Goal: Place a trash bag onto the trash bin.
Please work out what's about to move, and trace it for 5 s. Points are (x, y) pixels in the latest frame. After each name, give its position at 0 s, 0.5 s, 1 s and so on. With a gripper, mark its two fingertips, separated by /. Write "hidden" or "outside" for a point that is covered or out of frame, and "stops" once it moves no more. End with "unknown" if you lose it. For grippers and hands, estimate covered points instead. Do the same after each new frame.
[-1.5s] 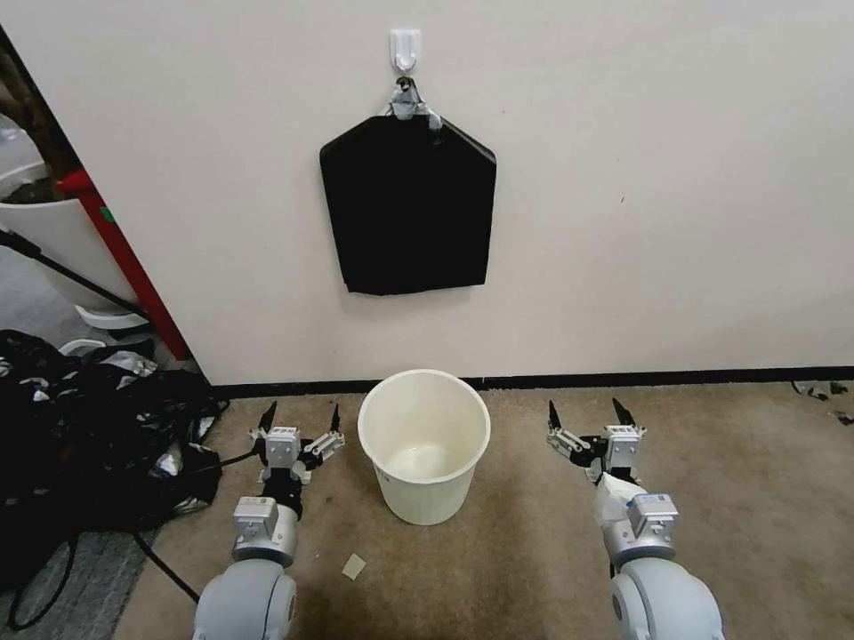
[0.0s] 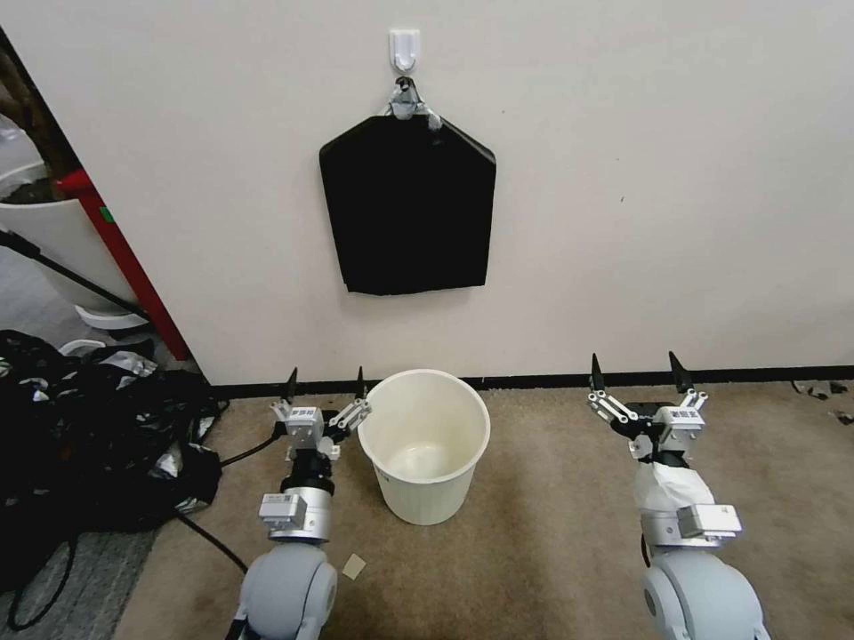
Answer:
robot's left gripper: (299, 372)/(362, 370) (250, 367)/(318, 367) (224, 374)/(293, 368) (206, 379)/(278, 373) (213, 384)/(283, 378) (211, 391)/(282, 384) (212, 395)/(283, 388) (211, 395)/(282, 389) (216, 399)/(285, 393) (219, 402)/(288, 397) (221, 405)/(290, 399)
robot's right gripper: (670, 355)/(595, 357) (573, 320)/(523, 313) (447, 211)/(432, 171) (413, 121)/(394, 66) (412, 116)/(390, 64) (412, 110)/(398, 80) (408, 112)/(397, 90) (409, 108)/(396, 83) (404, 100)/(396, 86) (409, 108)/(392, 80) (401, 90)/(397, 83)

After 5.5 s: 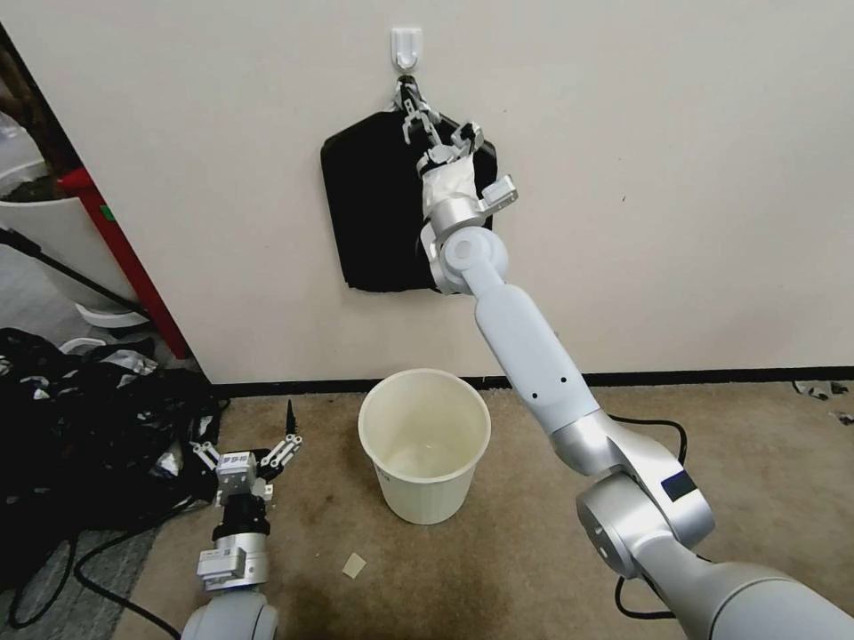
black trash bag: (408, 200) (408, 193) (406, 189) (415, 197) (424, 209) (408, 204) (402, 201) (410, 205) (418, 208) (414, 206) (410, 205)
robot's left gripper: (221, 409)/(290, 403) (219, 409)/(288, 403) (221, 410)/(288, 405) (219, 399)/(285, 393) (234, 339)/(298, 336) (258, 170)/(324, 193) (298, 124)/(365, 162) (322, 143)/(370, 192) (344, 158)/(364, 180) (360, 167)/(360, 168) (373, 177)/(373, 177)
robot's right gripper: (403, 84)/(403, 84) (389, 100)/(389, 100) (396, 159)/(396, 159) (405, 229)/(405, 229) (408, 234)/(408, 235) (391, 211)/(391, 211) (370, 230)/(370, 230) (367, 230)/(367, 230) (369, 224)/(369, 224) (403, 233)/(402, 234) (513, 175)/(483, 182)

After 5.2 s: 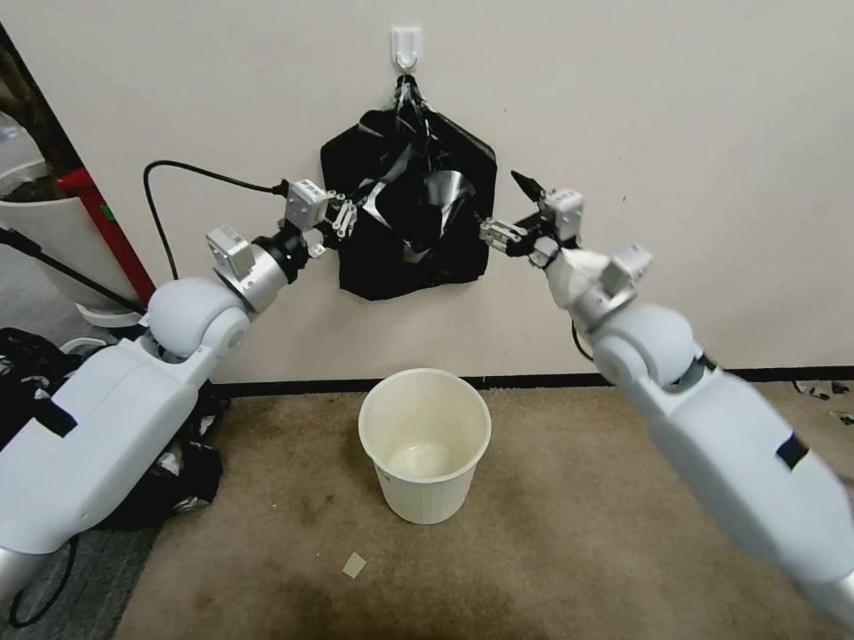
black trash bag: (408, 204) (408, 203) (408, 204) (410, 207) (416, 214) (421, 269) (424, 327) (426, 358) (426, 392) (426, 407) (424, 417)
robot's left gripper: (377, 181)/(378, 181) (381, 191)/(381, 191) (380, 189)/(380, 189) (379, 184)/(379, 184) (358, 196)/(358, 196) (339, 244)/(339, 244) (350, 265)/(351, 265) (375, 291)/(375, 291) (390, 342)/(391, 342) (389, 385)/(389, 385) (352, 415)/(352, 415)
robot's right gripper: (514, 173)/(468, 195) (465, 163)/(415, 209) (461, 178)/(431, 220) (467, 186)/(458, 201) (466, 253)/(465, 253) (472, 301)/(472, 301) (475, 300)/(475, 300) (482, 315)/(481, 315) (465, 370)/(464, 370) (477, 398)/(477, 398) (472, 441)/(472, 441)

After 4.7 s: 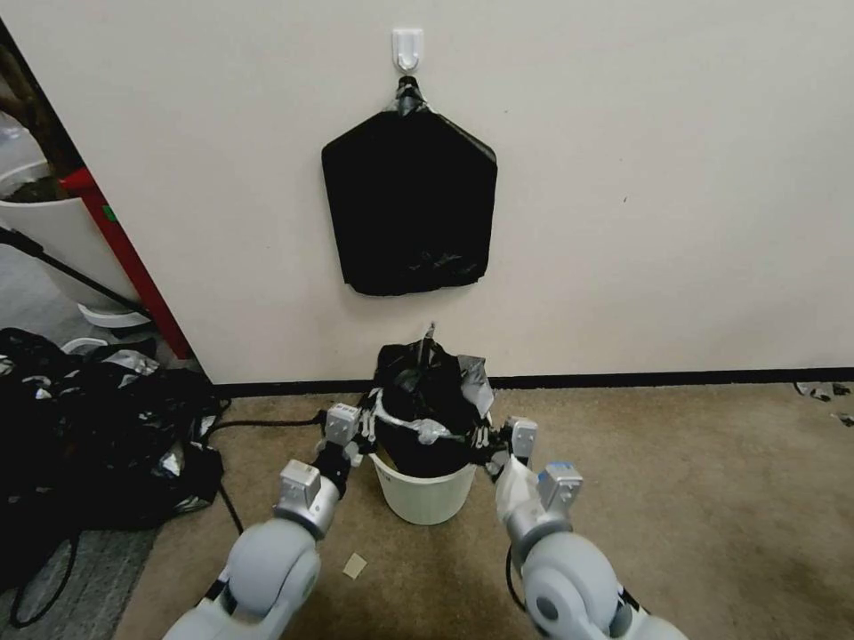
black trash bag: (427, 409) (422, 423) (422, 436) (423, 441) (425, 445) (427, 448) (427, 448) (427, 448) (427, 448) (399, 429) (418, 425)
white trash bin: (424, 445) (424, 445) (424, 445) (424, 445) (424, 445) (424, 445) (424, 445) (424, 445) (424, 445) (415, 431) (448, 435)
robot's left gripper: (376, 390)/(376, 391) (349, 428)/(350, 429) (340, 457)/(340, 457) (341, 466)/(341, 466) (354, 466)/(355, 466) (325, 476)/(350, 487) (293, 365)/(359, 378) (265, 341)/(337, 347) (235, 339)/(307, 337) (245, 337)/(315, 335) (256, 352)/(323, 350)
robot's right gripper: (471, 412)/(471, 412) (482, 460)/(482, 460) (489, 487)/(488, 487) (490, 488)/(489, 489) (485, 485)/(483, 485) (517, 496)/(482, 501) (533, 375)/(481, 376) (485, 363)/(444, 376) (458, 376)/(434, 388) (469, 392)/(464, 392) (506, 420)/(503, 418)

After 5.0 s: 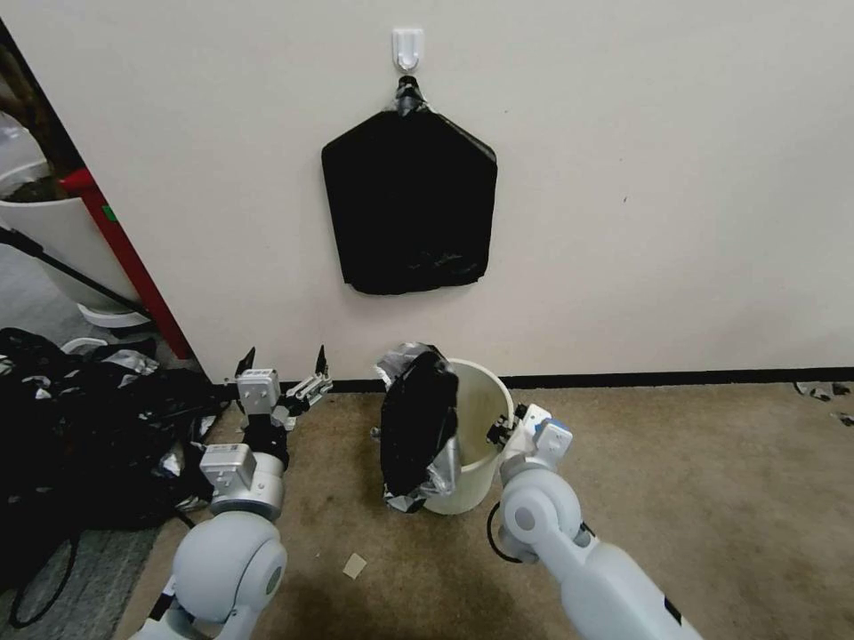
black trash bag: (418, 425) (414, 440) (414, 442) (415, 444) (415, 444) (416, 444) (416, 442) (415, 439) (414, 435) (428, 397) (421, 388)
white trash bin: (448, 435) (443, 452) (443, 453) (443, 453) (443, 453) (443, 453) (440, 454) (436, 455) (432, 456) (424, 433) (420, 397)
robot's left gripper: (256, 352)/(323, 350) (254, 365)/(320, 364) (266, 366)/(328, 365) (279, 372)/(339, 372) (269, 371)/(328, 370) (321, 394)/(372, 402) (365, 433)/(413, 436) (384, 444)/(409, 445) (377, 439)/(380, 439) (370, 404)/(372, 405) (362, 351)/(364, 351)
robot's right gripper: (506, 420)/(503, 418) (503, 437)/(497, 433) (527, 429)/(492, 412) (486, 437)/(437, 424) (453, 446)/(426, 437) (446, 436)/(443, 435) (439, 437)/(439, 437) (446, 435)/(446, 435) (452, 416)/(452, 416) (490, 377)/(490, 377) (446, 447)/(446, 447)

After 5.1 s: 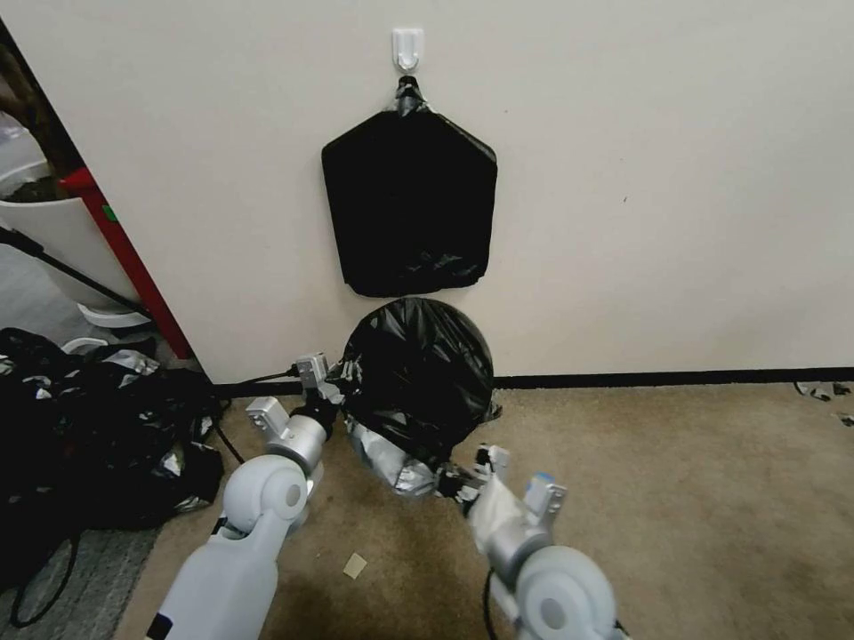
black trash bag: (419, 388) (430, 371) (432, 354) (417, 366) (413, 367) (424, 372) (438, 379) (453, 403) (467, 411) (468, 411) (452, 406)
white trash bin: (419, 389) (430, 371) (431, 356) (417, 364) (413, 366) (424, 371) (438, 377) (454, 396) (468, 404) (469, 408) (452, 407)
robot's left gripper: (364, 347)/(366, 346) (376, 345)/(378, 344) (375, 345)/(376, 344) (361, 347)/(362, 347) (363, 353)/(363, 353) (366, 361)/(366, 361) (380, 367)/(380, 367) (393, 383)/(393, 383) (402, 388)/(403, 388) (405, 394)/(405, 394) (388, 388)/(388, 388)
robot's right gripper: (433, 452)/(433, 452) (428, 414)/(427, 414) (495, 382)/(495, 382) (452, 422)/(437, 436) (482, 424)/(457, 474) (461, 351)/(417, 381) (437, 376)/(421, 370) (442, 384)/(442, 384) (469, 391)/(469, 391) (477, 365)/(477, 365) (456, 374)/(448, 374)

